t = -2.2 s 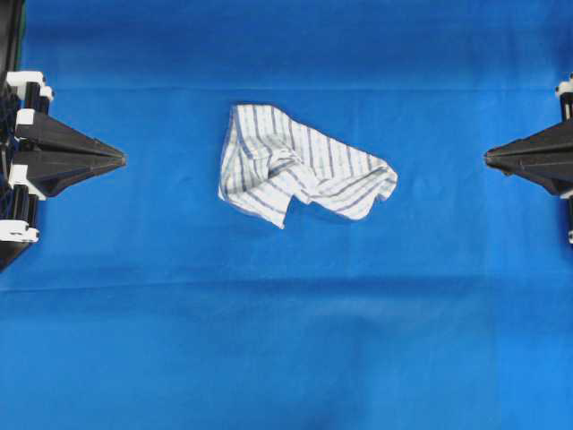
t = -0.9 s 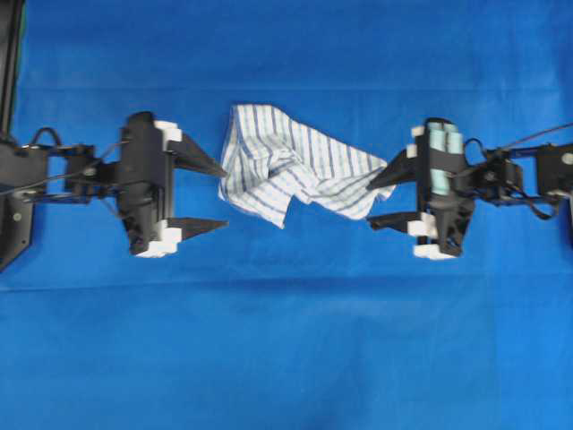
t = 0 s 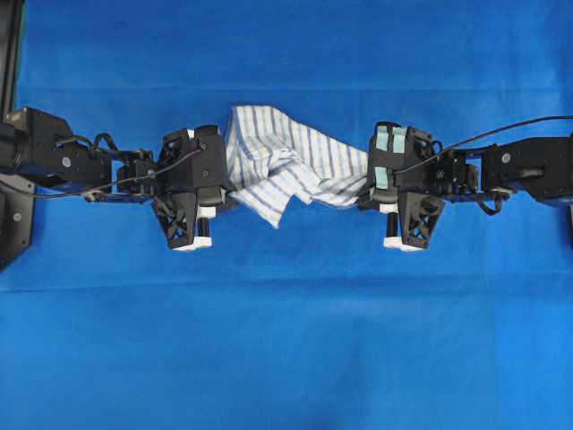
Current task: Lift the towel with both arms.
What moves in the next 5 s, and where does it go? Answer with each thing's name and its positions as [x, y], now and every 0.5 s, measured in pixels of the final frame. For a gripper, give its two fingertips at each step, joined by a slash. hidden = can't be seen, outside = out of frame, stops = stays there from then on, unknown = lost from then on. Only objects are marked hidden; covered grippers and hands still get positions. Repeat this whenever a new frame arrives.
white towel with blue stripes: [300, 166] [294, 169] [282, 167] [274, 133] [267, 100] [240, 185] [232, 200] [232, 200] [232, 200] [232, 200] [238, 197]
robot's left gripper: [242, 194]/[242, 207] [241, 185]/[242, 190] [207, 139]/[208, 145] [166, 62]/[166, 69] [167, 54]/[167, 64] [156, 21]/[158, 123] [186, 96]/[185, 179] [194, 157]/[195, 220] [196, 182]/[196, 238] [193, 188]/[194, 240] [194, 211]/[194, 215]
robot's right gripper: [357, 207]/[358, 192] [354, 194]/[356, 177] [373, 122]/[376, 100] [415, 39]/[419, 10] [415, 33]/[421, 3] [410, 65]/outside [371, 113]/[383, 37] [331, 170]/[339, 112] [308, 215]/[312, 164] [293, 221]/[296, 174] [300, 207]/[302, 189]

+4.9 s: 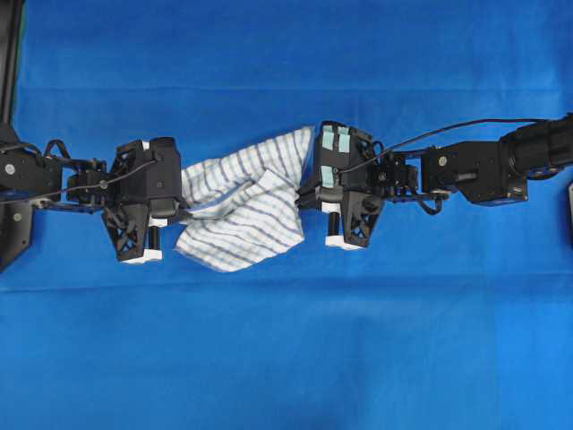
white towel with blue stripes: [235, 201] [252, 184] [279, 137] [303, 71] [304, 53] [294, 121] [288, 160] stops
robot's left gripper: [193, 211]/[193, 216] [198, 197]/[198, 202] [191, 127]/[191, 133] [207, 56]/[208, 63] [206, 36]/[206, 45] [202, 2]/[209, 93] [205, 39]/[209, 132] [219, 148]/[215, 219] [232, 181]/[229, 239] [239, 188]/[236, 241] [235, 212]/[234, 217]
robot's right gripper: [299, 207]/[300, 189] [309, 190]/[311, 170] [355, 124]/[358, 99] [417, 39]/[424, 5] [429, 34]/outside [424, 62]/outside [396, 93]/[412, 7] [356, 202]/[358, 138] [336, 237]/[335, 184] [331, 236]/[331, 186] [332, 213]/[332, 195]

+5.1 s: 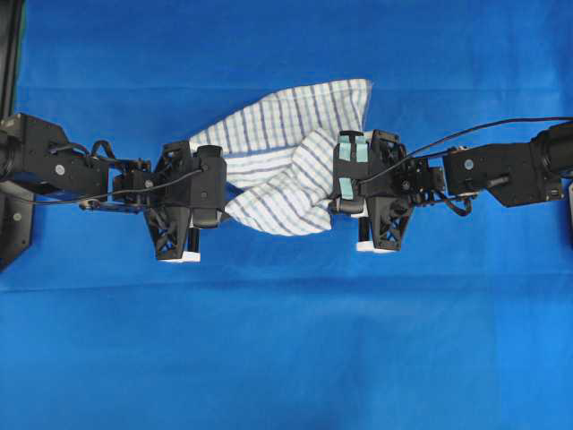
white towel with blue stripes: [288, 158] [286, 156] [296, 156] [301, 97] [301, 73] [291, 124] [284, 170] [285, 176] stops
robot's left gripper: [235, 211]/[234, 215] [231, 183]/[231, 188] [219, 122]/[219, 129] [213, 75]/[213, 83] [203, 42]/[203, 51] [203, 35]/[203, 60] [200, 8]/[201, 114] [223, 99]/[223, 175] [220, 143]/[219, 205] [223, 165]/[222, 219] [223, 185]/[223, 198]
robot's right gripper: [332, 212]/[332, 195] [335, 184]/[336, 164] [361, 119]/[365, 93] [391, 53]/[396, 21] [424, 18]/outside [419, 41]/outside [411, 62]/outside [368, 156]/[378, 87] [341, 218]/[344, 163] [328, 234]/[331, 185] [328, 219]/[329, 199]

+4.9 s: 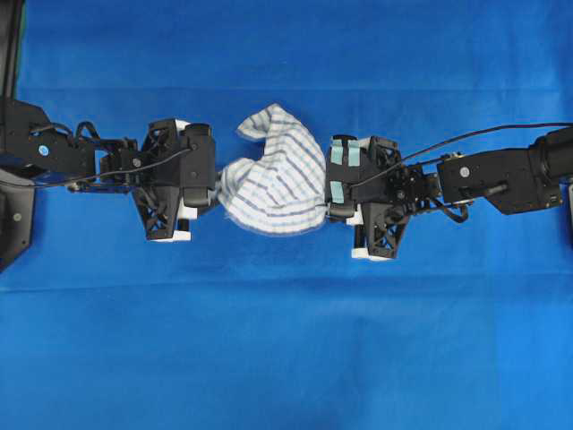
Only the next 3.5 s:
white towel with blue stripes: [285, 175] [284, 175] [287, 163] [299, 115] [308, 90] [311, 94] [295, 179] [295, 179]
robot's left gripper: [224, 178]/[223, 205] [226, 183]/[226, 187] [214, 150]/[214, 155] [215, 94]/[215, 100] [201, 33]/[202, 41] [202, 10]/[204, 66] outside/[197, 100] [210, 63]/[214, 146]
robot's right gripper: [329, 219]/[330, 199] [325, 209]/[326, 188] [345, 168]/[348, 144] [379, 75]/[386, 43] [414, 7]/outside [405, 40]/outside [405, 41]/outside [378, 127]/[392, 48]

